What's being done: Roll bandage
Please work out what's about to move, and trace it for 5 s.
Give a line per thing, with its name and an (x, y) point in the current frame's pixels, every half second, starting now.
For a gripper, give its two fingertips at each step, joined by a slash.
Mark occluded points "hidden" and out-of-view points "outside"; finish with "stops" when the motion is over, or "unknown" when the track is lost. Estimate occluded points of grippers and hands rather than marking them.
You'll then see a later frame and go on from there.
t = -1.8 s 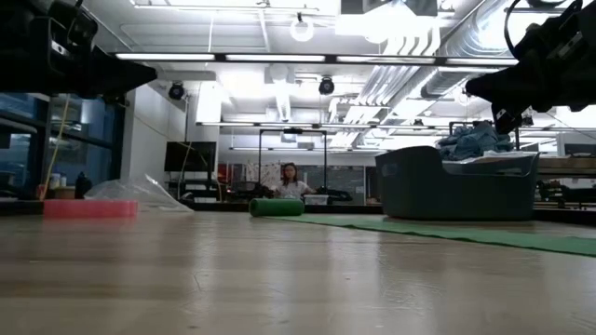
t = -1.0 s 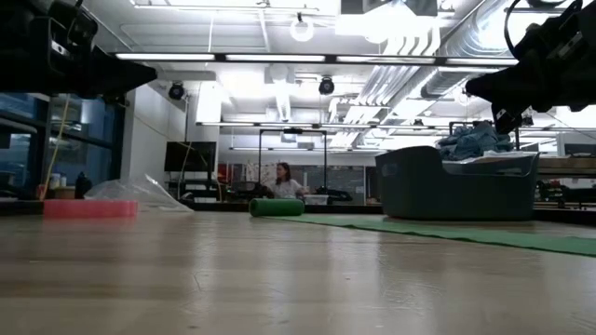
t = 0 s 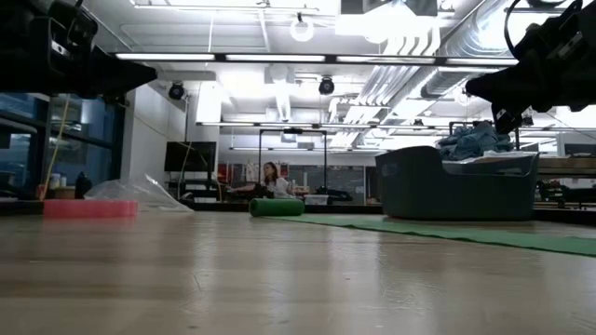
robot's left gripper: (157, 75)/(157, 75) (157, 75)/(157, 75) (157, 75)/(157, 75) (157, 75)/(157, 75) (157, 75)/(157, 75) (157, 75)/(157, 75) (153, 35)/(153, 35) (208, 41)/(208, 41) (256, 158)/(266, 150) (266, 191)/(267, 191) (269, 203)/(269, 203)
robot's right gripper: (465, 88)/(465, 88) (466, 88)/(465, 88) (465, 88)/(465, 88) (466, 88)/(466, 88) (465, 38)/(465, 38) outside outside outside outside outside outside

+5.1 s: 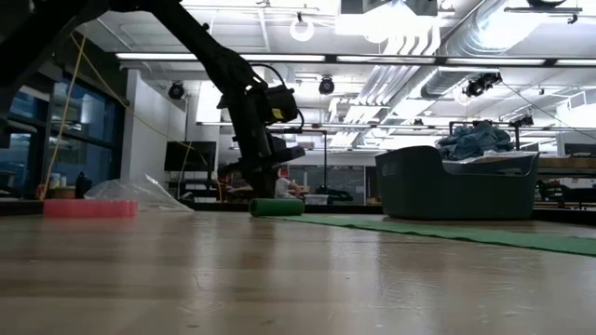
green bandage: (410, 227) (419, 227) (440, 228) (445, 229) (443, 229) (447, 229) (460, 230) (448, 229) stops
robot's left gripper: (271, 202)/(271, 202) (304, 195)/(304, 195) (334, 113)/(334, 113) (324, 189)/(324, 189) (328, 207)/(328, 207) (334, 215)/(334, 215) (402, 132)/(402, 132) (328, 179)/(328, 179) (333, 184)/(333, 184) (331, 186)/(331, 186) (323, 182)/(323, 182)
robot's right gripper: outside outside outside (468, 49)/(468, 49) (516, 55)/(516, 55) (523, 57)/(523, 57) (534, 55)/(534, 55) outside outside outside outside

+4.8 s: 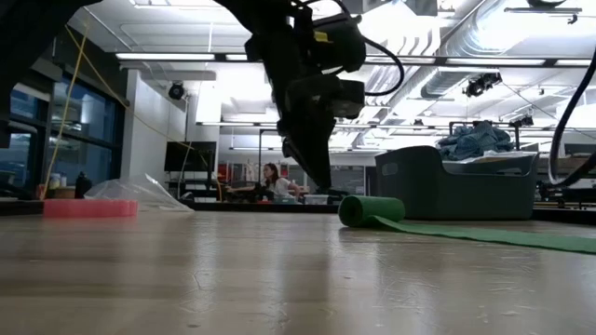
green bandage: (447, 228) (447, 228) (448, 228) (451, 228) (453, 228) (453, 228) (468, 227) (483, 226) (491, 225) stops
robot's left gripper: (325, 188)/(325, 188) (330, 159)/(330, 159) (332, 158)/(332, 158) (347, 176)/(347, 176) (365, 204)/(365, 204) (364, 207)/(364, 207) (382, 208)/(382, 208) (425, 105)/(425, 105) (366, 111)/(366, 111) (328, 43)/(328, 43) (322, 60)/(322, 60)
robot's right gripper: outside outside outside outside outside outside outside outside outside (431, 168)/(431, 168) (425, 200)/(425, 200)

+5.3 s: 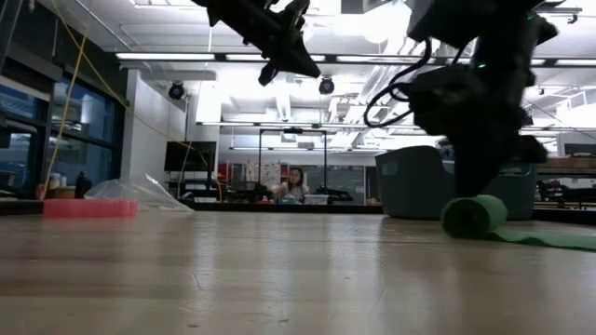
green bandage: (498, 225) (514, 223) (509, 223) (511, 223) (514, 222) (513, 222) (513, 222) (536, 222) (556, 222) (564, 222) (573, 222)
robot's left gripper: (318, 74)/(318, 74) (319, 75)/(319, 75) (323, 83)/(323, 83) (338, 118)/(338, 118) (345, 123)/(345, 123) (402, 192)/(402, 192) (449, 214)/(449, 214) (485, 205)/(485, 205) outside (383, 47)/(383, 47) outside
robot's right gripper: (466, 203)/(466, 203) outside outside outside outside outside outside outside outside outside (552, 153)/(552, 153)

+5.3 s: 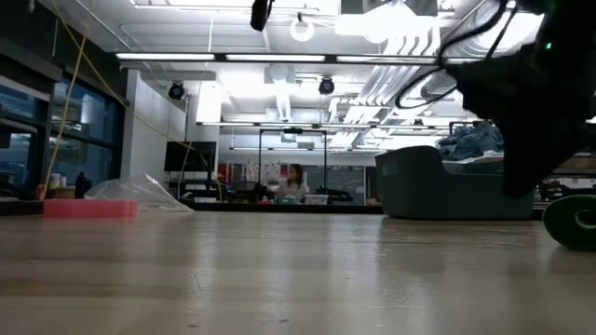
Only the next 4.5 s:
robot's left gripper: outside outside (322, 3)/(322, 3) (321, 7)/(321, 7) (321, 7)/(321, 7) (317, 14)/(317, 14) (317, 17)/(317, 17) (316, 17)/(316, 17) (316, 17)/(316, 17) (312, 25)/(312, 25)
robot's right gripper: (507, 199)/(507, 199) (563, 211)/(563, 211) outside outside outside outside outside outside outside outside

